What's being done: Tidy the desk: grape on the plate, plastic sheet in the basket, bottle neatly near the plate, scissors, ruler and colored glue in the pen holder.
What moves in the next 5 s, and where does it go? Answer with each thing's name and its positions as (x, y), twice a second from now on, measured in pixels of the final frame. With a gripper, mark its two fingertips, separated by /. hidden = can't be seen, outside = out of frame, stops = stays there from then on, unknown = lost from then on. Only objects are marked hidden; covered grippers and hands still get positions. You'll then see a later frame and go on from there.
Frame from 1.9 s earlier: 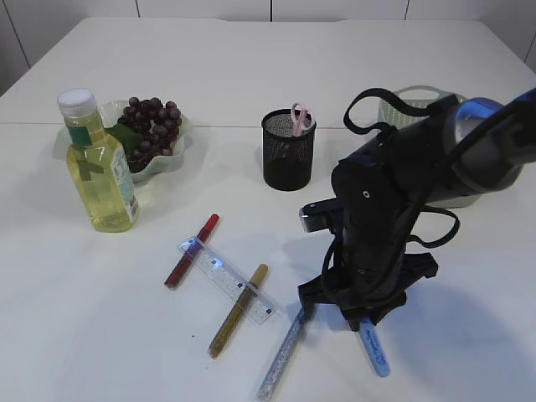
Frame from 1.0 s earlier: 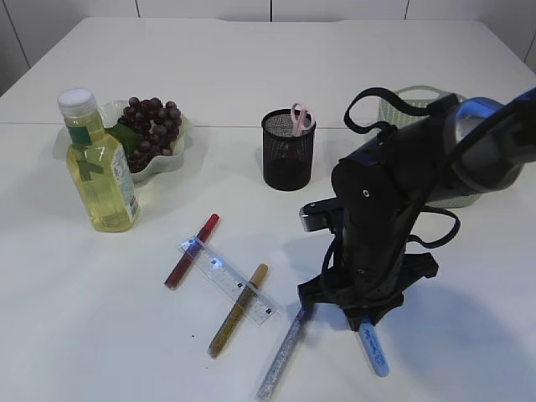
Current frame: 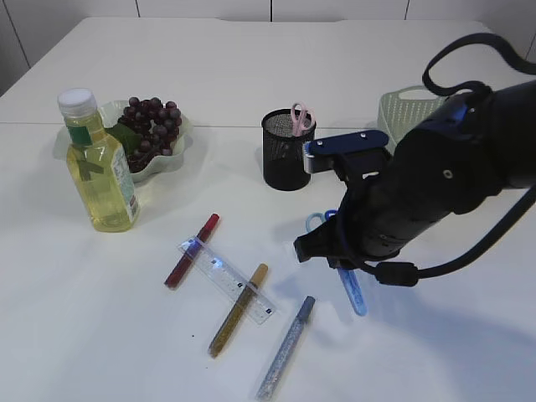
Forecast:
blue scissors: (338, 258) (322, 162) (309, 75) (293, 66) (280, 75) (283, 84) (286, 90) (283, 130) (282, 145) stops
robot's right gripper: (333, 264)/(346, 260) (309, 178)/(322, 174) (307, 67)/(319, 66) (281, 68)/(292, 67) (277, 76)/(287, 75) (278, 88)/(288, 86) (278, 89)/(288, 87) (277, 95)/(295, 92) (288, 73)/(310, 70) (290, 99)/(316, 95) (293, 153)/(322, 147)

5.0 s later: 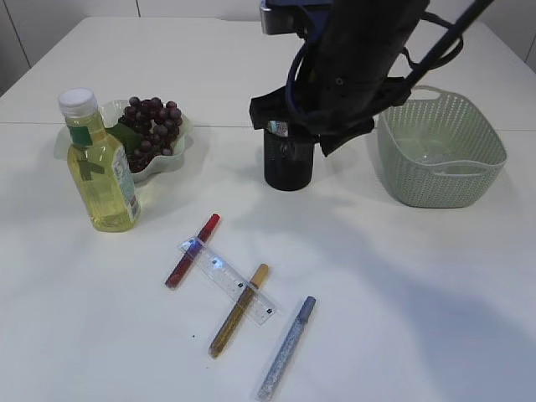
robot's right gripper: (293, 153)/(322, 147) (274, 204)/(308, 193) (235, 233)/(266, 218) (194, 239)/(222, 223) (191, 254)/(216, 237) (189, 256)/(214, 240) (189, 260)/(218, 242) (190, 262)/(218, 243) (194, 268)/(223, 249) (198, 274)/(226, 255) (201, 281)/(229, 261)

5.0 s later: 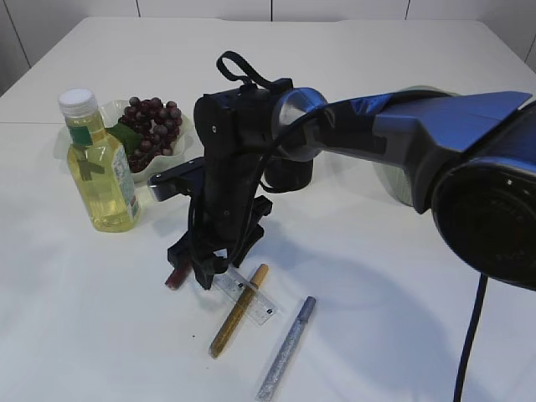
clear plastic ruler: (228, 280) (226, 273) (225, 266) (226, 264) (230, 261) (231, 260) (232, 259) (231, 250) (229, 217) (225, 178) (215, 120)
robot's right gripper: (202, 281)/(229, 262) (211, 282)/(228, 270) (204, 268)/(222, 256) (202, 262)/(220, 250) (207, 261)/(224, 249) (211, 259)/(229, 247) (211, 258)/(229, 246) (210, 254)/(228, 242) (207, 214)/(226, 203) (206, 197)/(225, 186) (197, 111)/(216, 98)

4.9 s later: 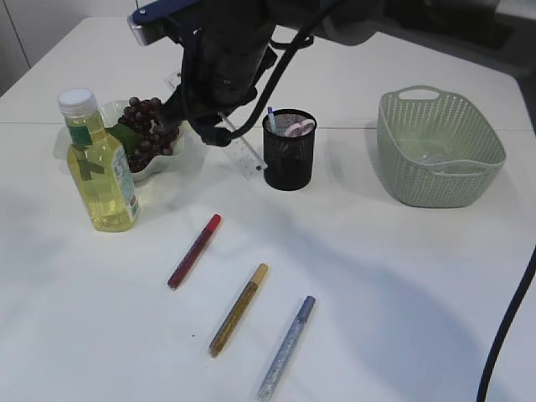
clear plastic ruler: (216, 126) (207, 89) (211, 55) (268, 41) (300, 37) (295, 48) (292, 62) (290, 80) (288, 97) (286, 127) (286, 130)
robot's right gripper: (200, 127)/(220, 114) (193, 90)/(211, 76) (193, 49)/(213, 36) (258, 12)/(278, 1) (280, 23)/(299, 15) (275, 46)/(293, 40) (279, 61)/(297, 56) (279, 67)/(297, 62) (277, 70)/(296, 65) (273, 74)/(298, 66) (295, 35)/(324, 32)

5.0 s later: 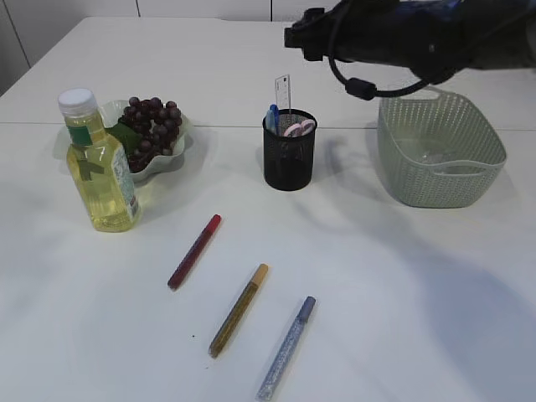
robot's left gripper: outside outside/(2, 57) (97, 167)/(127, 180) (172, 201)/(196, 213) (181, 240)/(202, 252) (200, 234)/(221, 244) (186, 231)/(208, 240) (192, 244)/(212, 250) (196, 246)/(208, 250) (201, 247)/(204, 249) (187, 276)/(190, 277)
robot's right gripper: (295, 35)/(324, 32) (347, 51)/(382, 55) (373, 141)/(413, 146) (385, 163)/(427, 166) (386, 164)/(427, 166) (387, 165)/(427, 166) (390, 165)/(430, 165) (392, 165)/(432, 164) stops

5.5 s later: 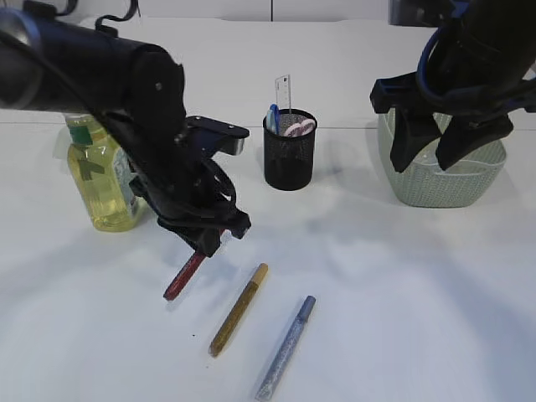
red glitter glue pen: (197, 260) (223, 186) (248, 112) (275, 81) (284, 80) (282, 76) (282, 91) (285, 117) (288, 142) (289, 153) (289, 154)
robot's left gripper: (207, 248)/(211, 249) (208, 217)/(212, 219) (249, 97)/(253, 98) (282, 73)/(286, 73) (295, 67)/(299, 67) (282, 70)/(286, 70) (293, 75)/(297, 75) (294, 86)/(299, 87) (291, 91)/(304, 94) (290, 81)/(305, 84) (268, 62)/(284, 65)
robot's right gripper: (397, 164)/(437, 162) (400, 164)/(440, 161) (415, 162)/(454, 156) (420, 161)/(459, 153) (421, 162)/(459, 153) stops

